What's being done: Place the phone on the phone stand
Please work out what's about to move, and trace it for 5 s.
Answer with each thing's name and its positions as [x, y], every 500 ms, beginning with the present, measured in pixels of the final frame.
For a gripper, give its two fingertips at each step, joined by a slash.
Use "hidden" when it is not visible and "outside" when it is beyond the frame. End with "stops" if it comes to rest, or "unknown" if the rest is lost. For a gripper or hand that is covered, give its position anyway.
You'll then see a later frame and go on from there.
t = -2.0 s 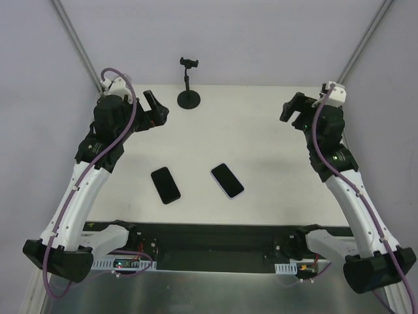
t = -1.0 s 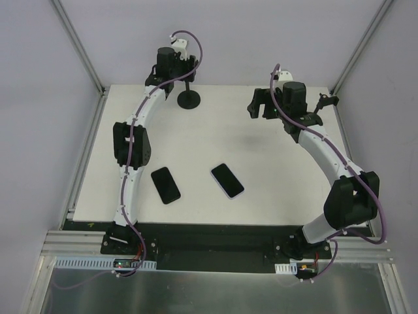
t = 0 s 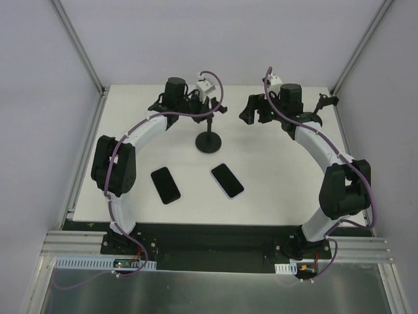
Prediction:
black phone stand: [210, 129] [214, 132] [214, 131] [211, 126] [209, 128] [203, 133] [199, 138] stops
robot's left gripper: [213, 113]/[214, 114] [213, 118]/[218, 124] [206, 119]/[212, 125] [193, 114]/[202, 119] [182, 110]/[195, 114] [173, 109]/[187, 112] [179, 110]/[193, 115] [188, 109]/[206, 117] [198, 112]/[211, 121] [204, 119]/[210, 125] [200, 117]/[208, 125]
robot's right gripper: [241, 115]/[257, 111] [233, 117]/[247, 112] [220, 116]/[234, 110] [217, 115]/[230, 110] [213, 113]/[222, 109] [195, 125]/[207, 120] [202, 116]/[218, 111] [218, 116]/[236, 112] [221, 117]/[240, 113] [220, 119]/[238, 114] [218, 121]/[235, 115]

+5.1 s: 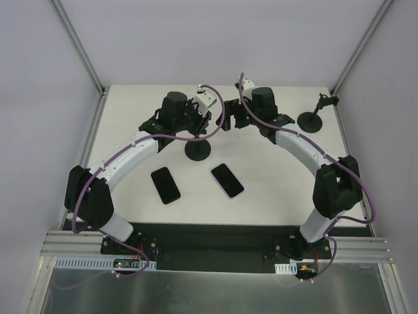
phone with lavender case: [227, 181] [227, 181] [227, 181] [227, 181] [227, 181] [227, 181] [227, 181] [233, 180] [237, 163] [236, 133] [234, 132]
robot's left gripper: [202, 118]/[207, 124] [211, 121]/[211, 122] [205, 114]/[213, 125] [180, 108]/[196, 121] [176, 112]/[193, 129] [179, 114]/[196, 131] [179, 114]/[196, 132] [180, 114]/[197, 131] [199, 117]/[209, 129] [222, 125]/[227, 135] [230, 125]/[233, 130]
robot's right gripper: [217, 122]/[234, 116] [214, 127]/[229, 119] [213, 128]/[227, 119] [232, 148]/[251, 139] [228, 181]/[246, 170] [223, 187]/[241, 176] [222, 193]/[239, 181] [227, 190]/[238, 182] [234, 168]/[249, 160] [231, 147]/[247, 139] [227, 150]/[244, 141]

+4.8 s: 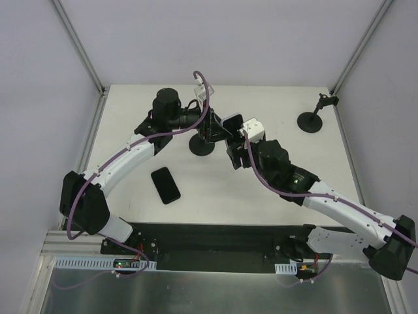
black phone stand: [203, 136] [203, 136] [203, 136] [203, 136] [203, 136] [203, 136] [203, 136] [203, 139] [204, 141] [204, 144] [203, 145]
phone with lavender case: [234, 132] [232, 132] [207, 134] [204, 108] [196, 110] [193, 112] [197, 117] [211, 128] [218, 133] [221, 137] [216, 136]
robot's left gripper: [228, 125]/[233, 134] [232, 126]/[233, 127] [203, 124]/[205, 126] [201, 88]/[202, 90] [197, 104]/[198, 105] [190, 101]/[192, 103] [195, 105]/[197, 107] [213, 117]/[214, 119] [222, 125]/[222, 127] [224, 129]/[224, 131] [219, 128]/[219, 130]
robot's right gripper: [229, 149]/[246, 140] [227, 149]/[243, 140] [232, 130]/[257, 121] [231, 111]/[247, 105] [215, 122]/[218, 119] [212, 121]/[215, 118] [212, 122]/[214, 120] stops

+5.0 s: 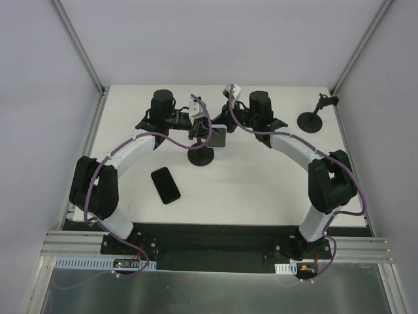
black phone stand: [203, 145] [200, 143] [200, 149] [200, 150] [199, 146] [206, 139] [218, 136] [222, 133] [218, 131] [196, 123] [180, 124]
phone with lavender case: [216, 136] [212, 137] [214, 135] [214, 136] [212, 138] [210, 130] [219, 128] [221, 126] [218, 123] [201, 113] [185, 110]
robot's left gripper: [219, 128]/[219, 130] [214, 129]/[214, 130] [217, 127]/[217, 129] [217, 126]/[218, 128] [210, 125]/[211, 128] [208, 118]/[210, 120] [219, 116]/[221, 118] [219, 115]/[221, 116] [219, 113]/[222, 115] [207, 104]/[209, 105] [184, 101]/[186, 102]
robot's right gripper: [212, 122]/[213, 121] [212, 122]/[213, 122] [209, 122]/[209, 122] [209, 124]/[210, 123] [214, 124]/[215, 123] [221, 122]/[222, 122] [234, 121]/[235, 121] [235, 119]/[235, 119] [234, 119]/[241, 119] [236, 124]/[251, 122] [248, 120]/[263, 118]

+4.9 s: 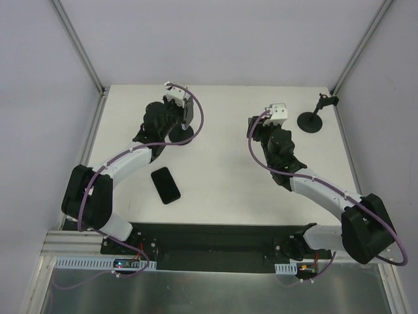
black phone stand: [182, 124] [163, 123] [184, 118] [205, 114] stops
phone with lavender case: [187, 111] [170, 105] [186, 101] [204, 98] stops
robot's left gripper: [186, 101]/[188, 101] [165, 96]/[167, 97] [189, 90]/[190, 91] [206, 86]/[206, 87] [208, 77]/[205, 92] [186, 83]/[196, 98] [175, 112]/[191, 114] [202, 130]/[215, 136] [204, 134]/[216, 141] [203, 132]/[215, 140] [201, 133]/[214, 140]
robot's right gripper: [250, 118]/[264, 117] [245, 120]/[259, 118] [248, 120]/[263, 118] [253, 120]/[267, 117] [251, 121]/[265, 118] [251, 121]/[265, 118] [243, 116]/[259, 113] [320, 113]/[333, 132] [334, 93]/[336, 113] [322, 94]/[323, 112] [319, 98]/[319, 105]

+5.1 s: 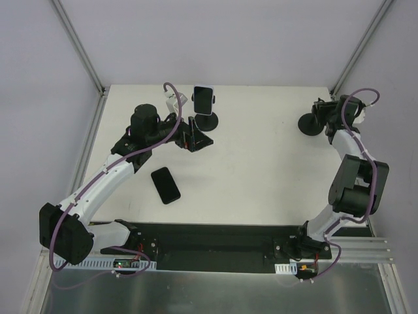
black phone stand: [315, 118] [261, 153] [255, 156] stops
black phone: [166, 185] [166, 185] [166, 185] [166, 185] [166, 185] [166, 185] [166, 185] [166, 185] [169, 184] [177, 176] [190, 163]
robot's left gripper: [200, 132]/[213, 140] [185, 122]/[199, 127] [167, 126]/[186, 123] [152, 160]/[170, 151] [148, 182]/[167, 169] [147, 182]/[167, 169] [152, 183]/[172, 172] [156, 185]/[173, 176] [158, 185]/[172, 177] [169, 165]/[183, 158] [185, 159]/[198, 154]
robot's right gripper: [316, 103]/[316, 110] [262, 139]/[263, 146] [256, 142]/[256, 150] [254, 141]/[254, 148] [255, 126]/[256, 147] [241, 140]/[256, 147] [223, 156]/[240, 146] [224, 157]/[241, 146] [211, 157]/[230, 147] [192, 169]/[207, 155] [190, 170]/[194, 166]

